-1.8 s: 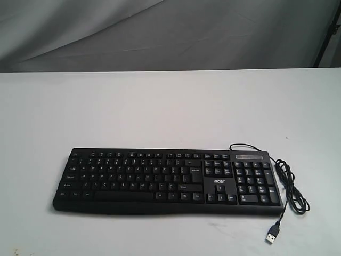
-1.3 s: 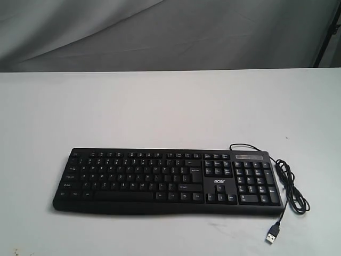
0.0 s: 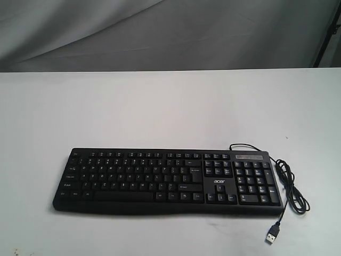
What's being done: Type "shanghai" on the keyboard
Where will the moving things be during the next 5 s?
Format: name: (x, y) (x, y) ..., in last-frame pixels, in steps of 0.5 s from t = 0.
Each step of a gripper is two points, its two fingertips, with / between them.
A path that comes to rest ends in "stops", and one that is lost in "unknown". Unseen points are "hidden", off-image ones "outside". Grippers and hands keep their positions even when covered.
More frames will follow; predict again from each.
robot's right gripper: outside (146, 97)/(146, 97) (86, 149)/(86, 149) (82, 168)/(82, 168) (86, 173)/(86, 173) (86, 174)/(86, 174) (86, 176)/(86, 176) (126, 167)/(126, 167) (125, 175)/(125, 175) (125, 173)/(125, 173) (121, 170)/(121, 170)

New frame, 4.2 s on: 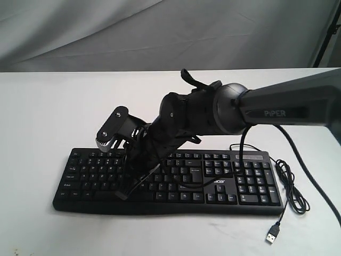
robot's right gripper: (125, 173)/(125, 173) (126, 176)/(126, 176) (95, 153)/(95, 153) (75, 172)/(75, 172) (78, 174)/(78, 174) (79, 177)/(79, 177) (106, 159)/(106, 159) (129, 179)/(129, 179) (128, 182)/(128, 182) (129, 185)/(129, 185) (114, 169)/(114, 169)

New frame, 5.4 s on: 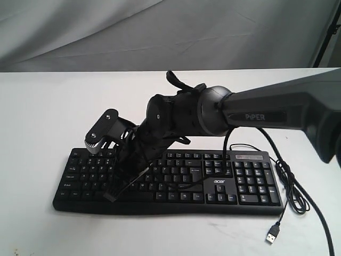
robot's right gripper: (117, 176)/(117, 176) (117, 178)/(117, 178) (120, 171)/(120, 171) (123, 173)/(123, 173) (125, 176)/(125, 176) (125, 176)/(125, 176) (82, 169)/(82, 169) (76, 171)/(76, 171) (77, 176)/(77, 176) (80, 173)/(80, 173) (128, 163)/(128, 163)

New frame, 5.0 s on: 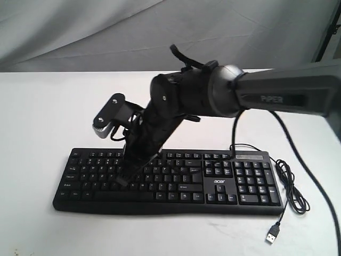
robot's right gripper: (128, 163)/(128, 163) (139, 166)/(139, 166) (142, 168)/(142, 168) (142, 169)/(142, 169) (141, 168)/(141, 168) (139, 158)/(139, 158) (177, 92)/(177, 92) (180, 61)/(180, 61) (299, 30)/(299, 30) outside outside

